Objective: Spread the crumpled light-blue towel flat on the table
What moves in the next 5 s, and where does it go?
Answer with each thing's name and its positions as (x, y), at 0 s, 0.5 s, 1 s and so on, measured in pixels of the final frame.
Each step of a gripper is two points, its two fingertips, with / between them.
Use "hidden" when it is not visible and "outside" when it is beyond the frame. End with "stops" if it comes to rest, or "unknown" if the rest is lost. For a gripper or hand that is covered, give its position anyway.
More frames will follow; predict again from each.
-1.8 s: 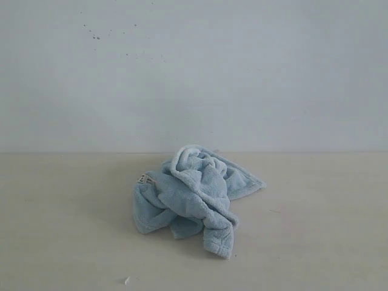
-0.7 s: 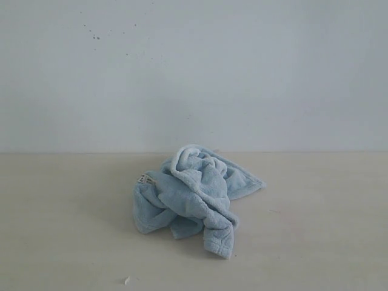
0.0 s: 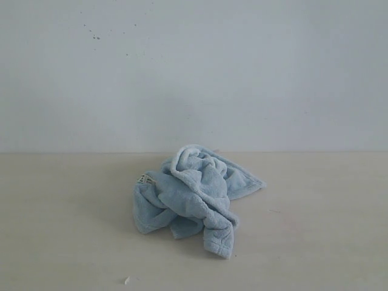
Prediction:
light-blue towel: (194, 196) (194, 196) (194, 196) (194, 196) (194, 196) (194, 196) (194, 196) (194, 196) (194, 197) (173, 205) (119, 221)
left gripper: outside outside outside outside (57, 170)/(55, 166) (147, 161)/(146, 158) (188, 166)/(182, 158) (195, 174)/(186, 162) (193, 183)/(189, 168) (158, 186)/(154, 172) (75, 173)/(72, 165)

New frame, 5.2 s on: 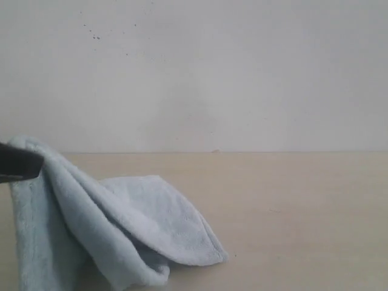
light-blue towel: (97, 227) (106, 251) (109, 261) stops
left gripper: (41, 167)/(40, 162) (23, 250)/(22, 246) (16, 283)/(15, 279) (16, 281)/(15, 278) (17, 280)/(16, 276) (22, 280)/(21, 276) (27, 281)/(26, 277) (28, 278)/(27, 274) (27, 274)/(26, 270) stops
right gripper: outside outside outside outside outside (319, 250)/(321, 244) (276, 279)/(276, 260) (239, 271)/(239, 237) (221, 253)/(239, 246) (206, 240)/(228, 250) (188, 246)/(210, 261)

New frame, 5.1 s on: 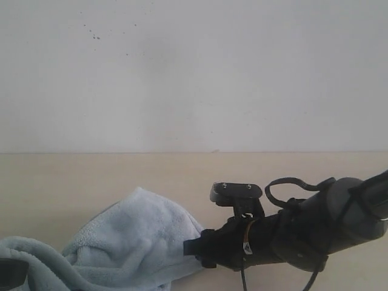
light-blue towel: (109, 259) (108, 259) (109, 260) (108, 260) (108, 260) (107, 260) (109, 260) (125, 249) (161, 203) (203, 233) (198, 222)
left gripper: (27, 273)/(26, 270) (27, 275)/(26, 272) (27, 279)/(27, 275) (27, 280)/(27, 276) (27, 280)/(27, 276) (27, 278)/(26, 274) (27, 280)/(26, 277) (27, 275)/(26, 272) (21, 195)/(21, 190) outside outside
right gripper: (185, 248)/(206, 263) (193, 235)/(197, 237) (210, 208)/(218, 212) (193, 223)/(218, 235) (188, 248)/(213, 259) (179, 253)/(199, 263) (179, 249)/(183, 251) (234, 193)/(237, 194) (309, 102)/(311, 101) outside outside

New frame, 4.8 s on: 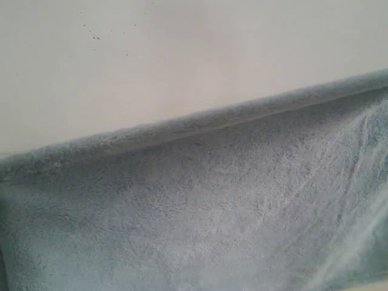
light-blue towel: (200, 224) (195, 219) (194, 206) (194, 215) (205, 240) (225, 233) (233, 244) stops
left gripper: outside outside outside outside (26, 190)/(26, 184) (106, 172)/(102, 163) (133, 165)/(112, 144) (130, 244)/(107, 236) (131, 290)/(107, 290) (133, 290)/(111, 290) (127, 290)/(118, 290)
right gripper: outside outside outside outside outside (335, 155)/(336, 151) (317, 162)/(319, 160) stops

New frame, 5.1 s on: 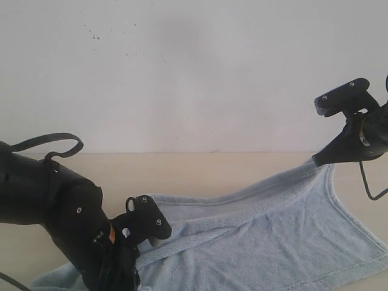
light-blue towel: (233, 244) (222, 240) (207, 217) (196, 224) (201, 283) (201, 277) (197, 261) (195, 239) stops
left gripper: (125, 290)/(120, 290) (64, 230)/(64, 228) (27, 194)/(30, 190) outside outside outside (60, 193)/(63, 189) (44, 182)/(24, 195) (25, 186)/(5, 192) (36, 212)/(15, 228) (38, 213)/(16, 228)
right gripper: (315, 161)/(316, 159) (350, 127)/(352, 125) (371, 107)/(373, 105) outside outside outside (318, 154)/(321, 154) (295, 144)/(318, 148) (303, 139)/(334, 143) (342, 216)/(373, 222) (347, 250)/(383, 259)

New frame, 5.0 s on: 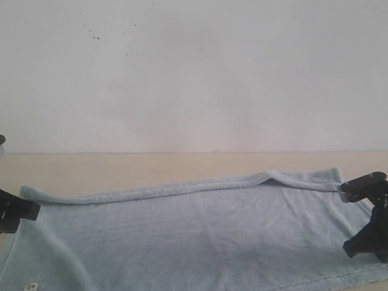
light-blue towel: (196, 240) (204, 251) (209, 256) stops
left gripper: (38, 213)/(16, 228) (37, 217)/(16, 234) (41, 214)/(23, 232) (41, 207)/(24, 224) (41, 200)/(25, 215) (42, 198)/(26, 212) stops
right gripper: (347, 250)/(383, 259) (361, 286)/(387, 290) outside outside (331, 203)/(349, 218) (333, 213)/(353, 227) (334, 206)/(359, 218) (335, 203)/(360, 214) (335, 206)/(355, 218) (335, 208)/(356, 218) (335, 210)/(357, 219)

